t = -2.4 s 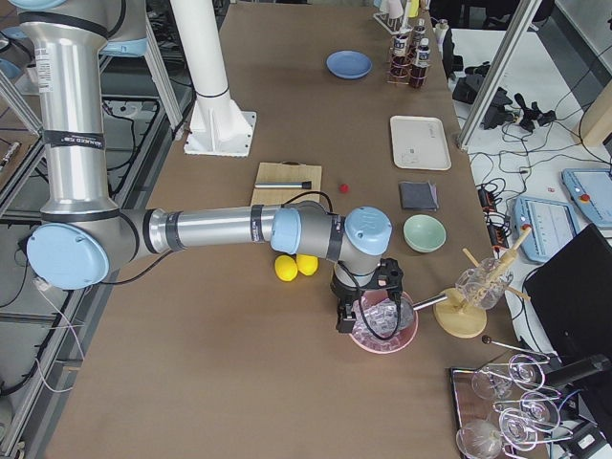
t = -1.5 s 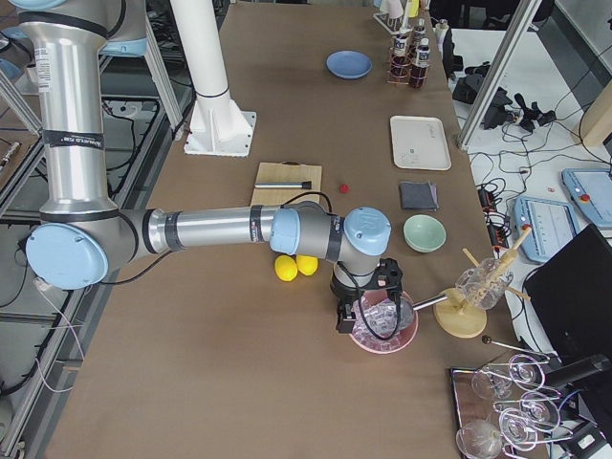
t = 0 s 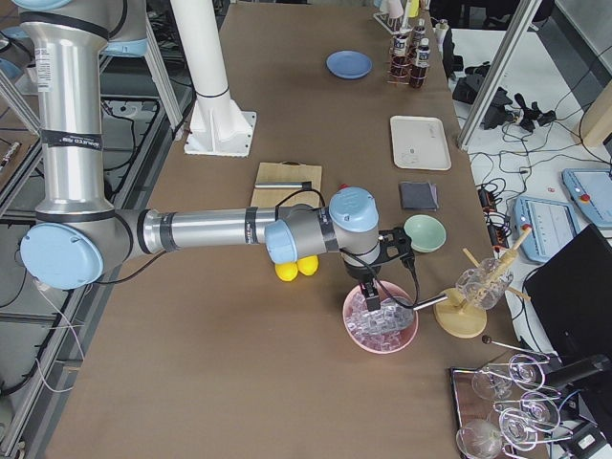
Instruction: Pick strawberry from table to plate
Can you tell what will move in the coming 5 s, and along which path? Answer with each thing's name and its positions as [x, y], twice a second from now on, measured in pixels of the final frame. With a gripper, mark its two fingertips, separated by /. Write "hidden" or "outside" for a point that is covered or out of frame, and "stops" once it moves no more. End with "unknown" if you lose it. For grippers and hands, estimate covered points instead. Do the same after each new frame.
blue plate: [349, 64] [349, 64] [349, 64] [349, 64] [349, 64] [349, 66] [356, 86] [353, 107] [345, 127] [345, 132] [346, 134]
robot's left gripper: outside [365, 15]/[361, 22] [360, 40]/[358, 46] [358, 46]/[356, 52] [354, 53]/[353, 57] [356, 59]/[355, 60] [359, 74]/[359, 74] [349, 105]/[349, 105] [343, 118]/[343, 118] [346, 115]/[347, 118] [356, 85]/[357, 88]
robot's right gripper: [364, 272]/[373, 304] [372, 229]/[378, 259] [373, 207]/[376, 234] [372, 198]/[375, 224] [371, 196]/[374, 221] [370, 196]/[374, 221] [368, 193]/[372, 217] [367, 188]/[371, 213] [365, 187]/[369, 211] [363, 183]/[366, 206] [356, 173]/[356, 194]

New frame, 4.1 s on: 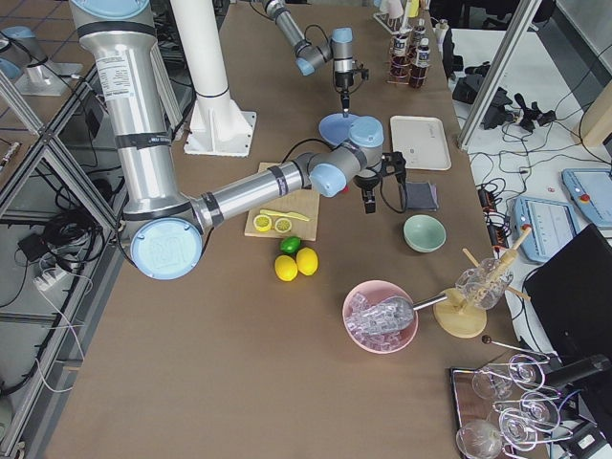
robot's left gripper: [343, 118]/[343, 118] [347, 113]/[347, 116] [358, 77]/[359, 81] [363, 25]/[361, 29] outside outside stops
robot's right gripper: [365, 186]/[369, 211] [362, 181]/[365, 205] [355, 171]/[355, 192] [341, 167]/[340, 184] [339, 176]/[339, 192] [347, 178]/[348, 193] [347, 180]/[348, 195] [346, 181]/[347, 195] [345, 181]/[346, 187] [349, 147]/[349, 154] [349, 120]/[349, 126]

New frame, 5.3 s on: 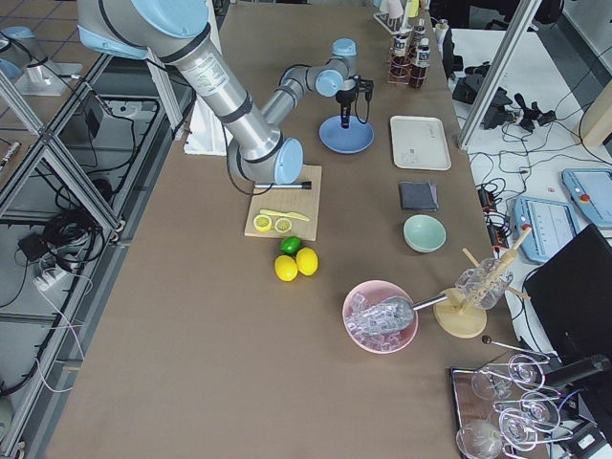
robot's right gripper: [347, 122]/[346, 127] [347, 128]/[346, 133] [346, 134]/[346, 139] [346, 133]/[345, 139] [348, 121]/[347, 136] [370, 120]/[370, 136] [394, 162]/[398, 182] [382, 224]/[391, 249] [360, 271]/[371, 300] [356, 281]/[366, 311] [357, 281]/[367, 310]

